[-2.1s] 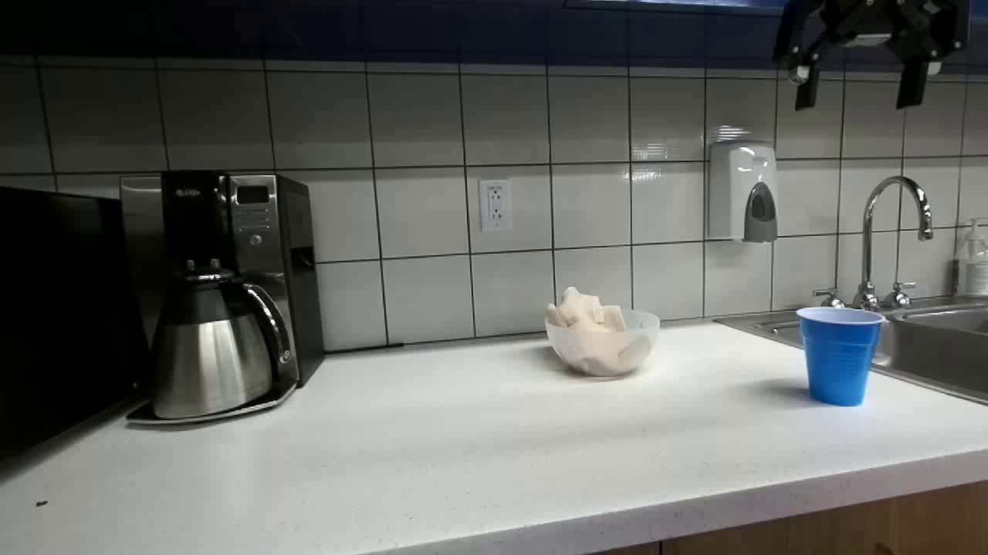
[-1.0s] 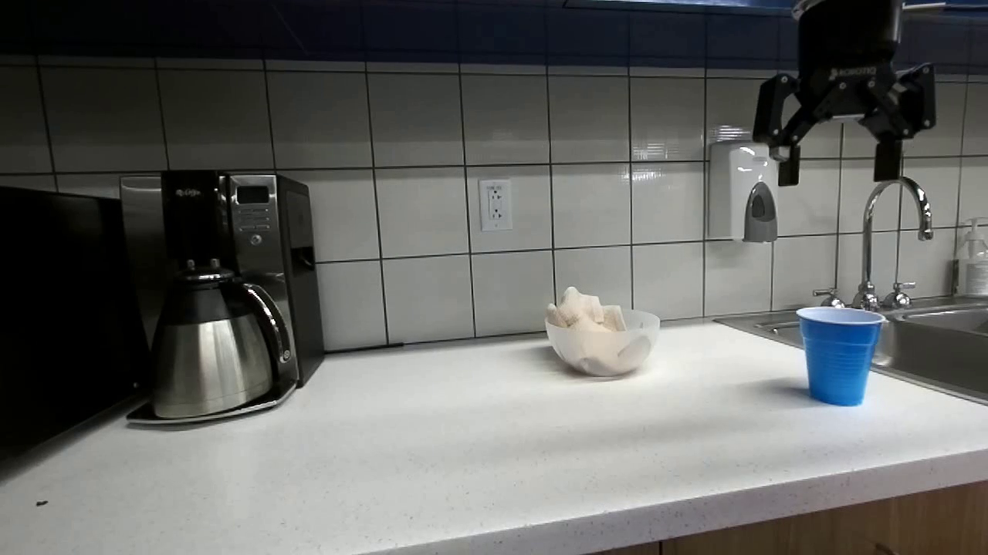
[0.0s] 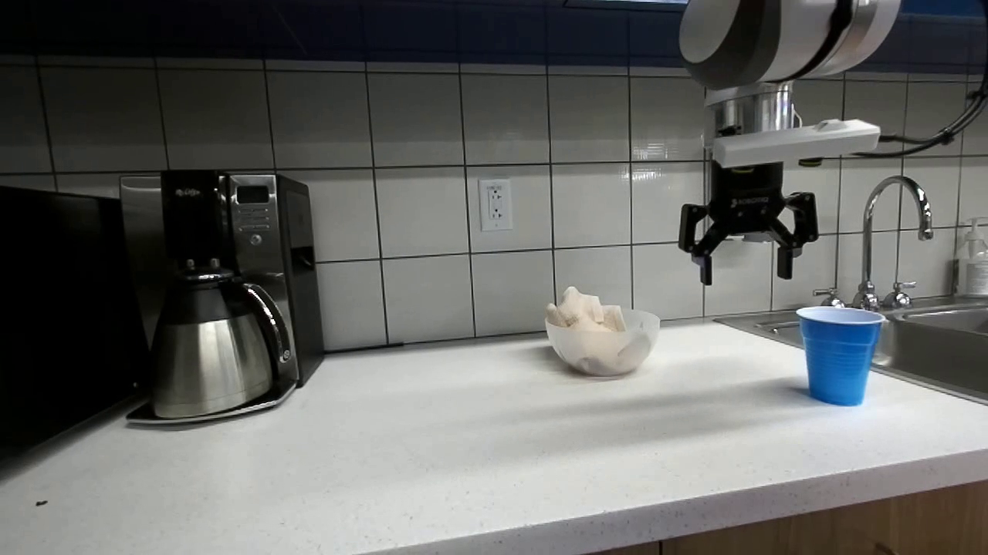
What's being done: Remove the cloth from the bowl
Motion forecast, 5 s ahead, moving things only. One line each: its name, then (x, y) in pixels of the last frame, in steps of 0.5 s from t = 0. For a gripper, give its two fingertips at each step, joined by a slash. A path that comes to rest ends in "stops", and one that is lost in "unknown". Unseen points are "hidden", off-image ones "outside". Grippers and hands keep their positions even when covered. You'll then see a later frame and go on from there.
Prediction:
gripper: (781, 278)/(709, 284) (727, 288)/(665, 294) (679, 299)/(623, 303) (656, 306)/(604, 308) (643, 316)/(592, 317) (639, 329)/(591, 331) (628, 328)/(581, 331) (623, 333)/(576, 334) (630, 332)/(584, 333) (628, 336)/(581, 336) (630, 340)/(583, 340)

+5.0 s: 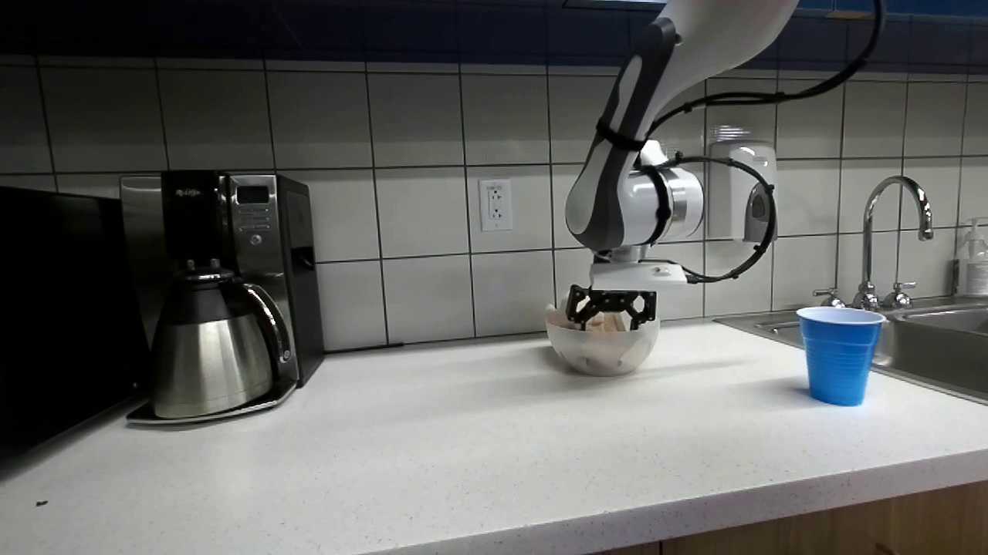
beige cloth: (597, 336) (598, 338) (601, 338) (603, 330) (606, 322) (614, 313) (640, 295) (656, 290) (686, 320) (720, 358) (737, 381)
gripper: (630, 340)/(583, 340) (627, 346)/(588, 347) (613, 350)/(603, 350) (614, 349)/(611, 349) (622, 316)/(619, 316) (634, 291)/(631, 291) (650, 265)/(647, 265) (663, 250)/(660, 250) (694, 272)/(690, 272) (734, 303)/(730, 304) (767, 328)/(762, 329)

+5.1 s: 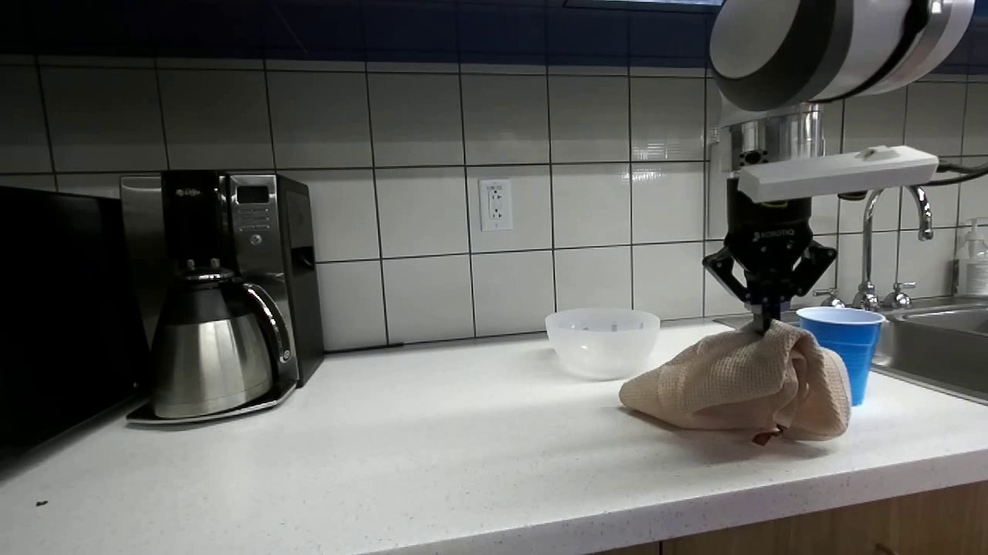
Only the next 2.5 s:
beige cloth: (739, 384) (741, 400) stops
gripper: (768, 333)/(763, 333) (762, 359)/(757, 360) (766, 376)/(749, 377) (772, 338)/(711, 340) (794, 283)/(711, 287) (831, 234)/(739, 241)

